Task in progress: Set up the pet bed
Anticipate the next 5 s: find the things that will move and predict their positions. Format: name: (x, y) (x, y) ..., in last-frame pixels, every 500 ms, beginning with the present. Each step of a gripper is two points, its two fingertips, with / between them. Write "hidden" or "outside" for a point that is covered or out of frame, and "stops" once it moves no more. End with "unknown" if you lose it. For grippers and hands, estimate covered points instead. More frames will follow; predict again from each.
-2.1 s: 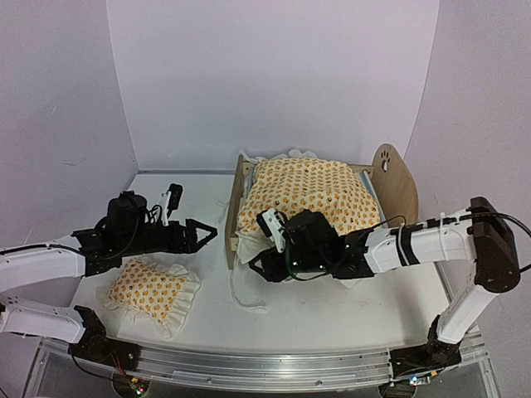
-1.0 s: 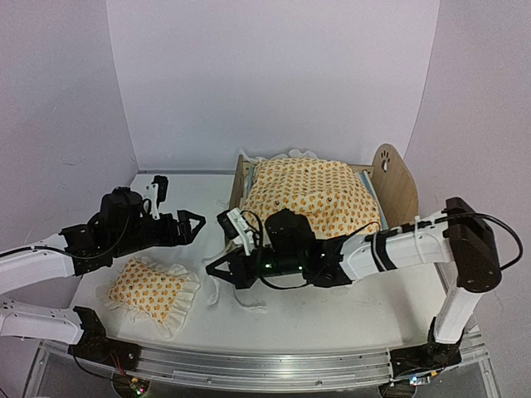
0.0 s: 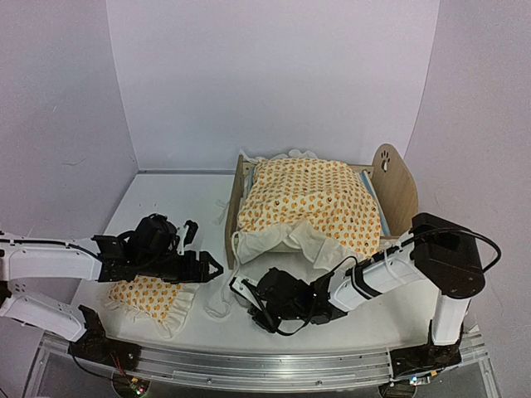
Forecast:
robot's left gripper: (198, 273)/(221, 270) (202, 260)/(221, 267) (227, 275)/(234, 286) (229, 271)/(234, 282) (231, 274)/(231, 274) (216, 258)/(217, 258) (214, 260)/(214, 260) (225, 251)/(225, 251) (237, 270)/(238, 270) (243, 268)/(243, 268) (244, 269)/(244, 269)
robot's right gripper: (251, 312)/(254, 306) (243, 287)/(243, 287) (234, 274)/(234, 274) (232, 279)/(232, 279) (235, 274)/(241, 270) (234, 256)/(243, 254) (234, 256)/(234, 256) (233, 262)/(233, 262) (226, 265)/(226, 265) (243, 268)/(256, 259) (250, 279)/(256, 271)

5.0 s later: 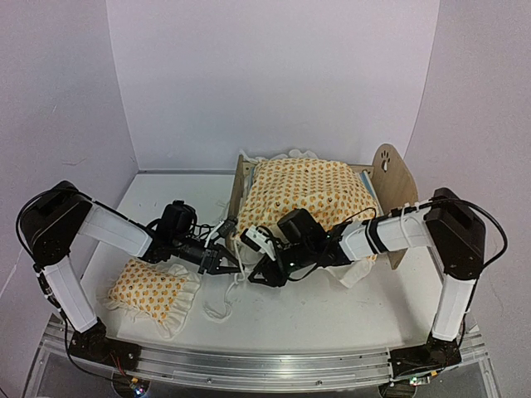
robot's left gripper: (244, 269)/(244, 269) (224, 265)/(233, 268) (223, 292)/(240, 301) (218, 304)/(220, 304) (219, 313)/(219, 313) (235, 322)/(235, 323) (235, 328)/(235, 328) (213, 295)/(239, 308) (207, 227)/(227, 234) (228, 200)/(230, 201) (222, 195)/(222, 195)
robot's right gripper: (250, 279)/(255, 272) (257, 271)/(258, 271) (250, 266)/(250, 266) (236, 239)/(236, 239) (228, 189)/(228, 189) (230, 167)/(230, 167) (229, 156)/(229, 156) (222, 175)/(222, 175) (226, 202)/(226, 202) (223, 207)/(224, 207) (221, 266)/(242, 250)

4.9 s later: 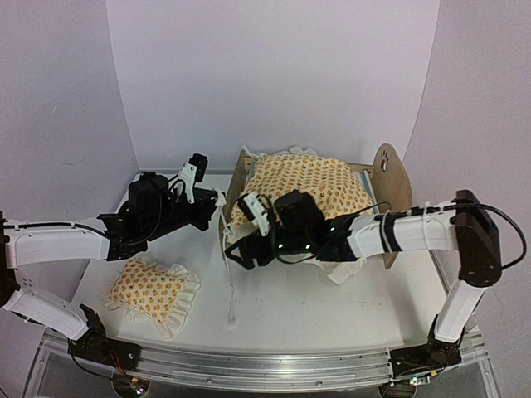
robot's left gripper: (222, 195)/(223, 195) (222, 195)/(222, 195) (216, 185)/(216, 185) (194, 176)/(194, 176) (191, 192)/(192, 192) (214, 174)/(214, 174) (244, 171)/(244, 171) (245, 169)/(246, 169) (216, 236)/(217, 236) (189, 233)/(216, 237) (239, 226)/(263, 233)
robot's right gripper: (227, 254)/(247, 241) (223, 270)/(245, 257) (244, 269)/(245, 269) (251, 265)/(252, 265) (249, 272)/(249, 272) (251, 282)/(252, 282) (223, 286)/(223, 285) (242, 280)/(242, 280) (239, 286)/(243, 284) (269, 234)/(297, 216) (319, 237)/(353, 224)

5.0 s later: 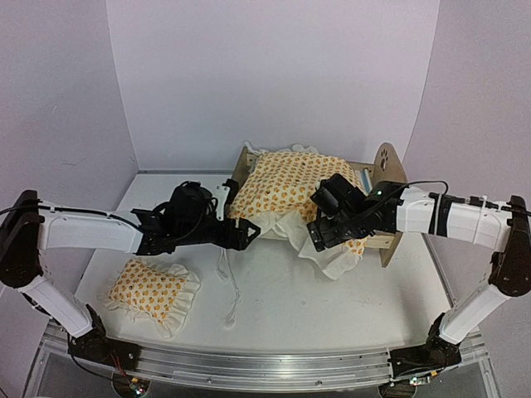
duck-print ruffled cushion with ties: (300, 203) (300, 201) (292, 194) (286, 190) (288, 190) (290, 190) stops
robot's left gripper: (234, 225)/(259, 232) (283, 236)/(301, 249) (291, 239)/(312, 258) (293, 211)/(319, 226) (304, 200)/(305, 200) (311, 192)/(311, 192) (319, 198)/(319, 198) (321, 199)/(322, 199) (321, 199)/(321, 199) (319, 196)/(319, 196) (319, 194)/(319, 194)
robot's right gripper: (316, 235)/(350, 221) (337, 256)/(366, 253) (315, 224)/(316, 224) (312, 194)/(313, 194) (319, 194)/(344, 191) (331, 228)/(338, 226) (324, 205)/(331, 203) (319, 155)/(337, 152) (354, 200)/(379, 197) (326, 223)/(335, 218) (318, 215)/(324, 212)

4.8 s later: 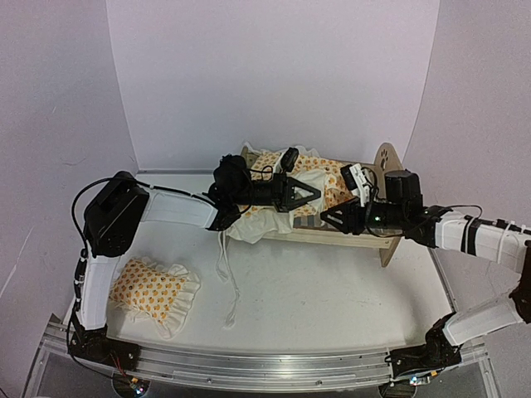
robot's right gripper: (321, 215)/(329, 211) (322, 214)/(322, 214) (343, 224)/(343, 224) (341, 244)/(341, 244) (330, 233)/(340, 231) (304, 231)/(314, 227) (319, 238)/(327, 237) (325, 234)/(341, 233) (319, 220)/(324, 219) (311, 223)/(317, 222) (308, 226)/(317, 224)

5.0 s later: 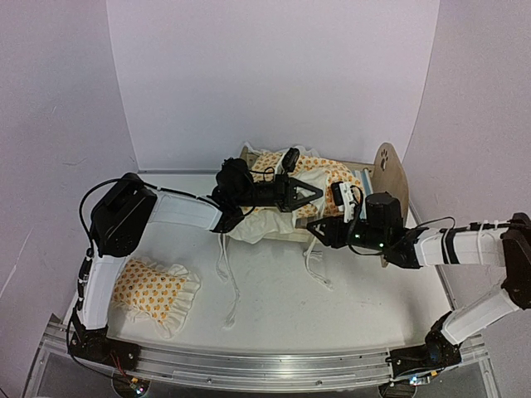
robot's left gripper: (321, 194)/(321, 193) (321, 193)/(321, 192) (326, 197)/(326, 197) (334, 216)/(334, 215) (335, 213)/(336, 212) (336, 215)/(336, 215) (336, 213)/(336, 213) (334, 213)/(334, 213) (335, 210)/(335, 210) (337, 207)/(337, 207) (325, 219)/(329, 219)
robot's right gripper: (308, 226)/(317, 224) (314, 238)/(315, 238) (369, 209)/(370, 209) (386, 164)/(387, 164) (394, 171)/(395, 170) (399, 184)/(399, 184) (400, 174)/(400, 174) (391, 200)/(392, 200) (381, 212)/(395, 209) (396, 199)/(424, 198) (398, 199)/(401, 199)

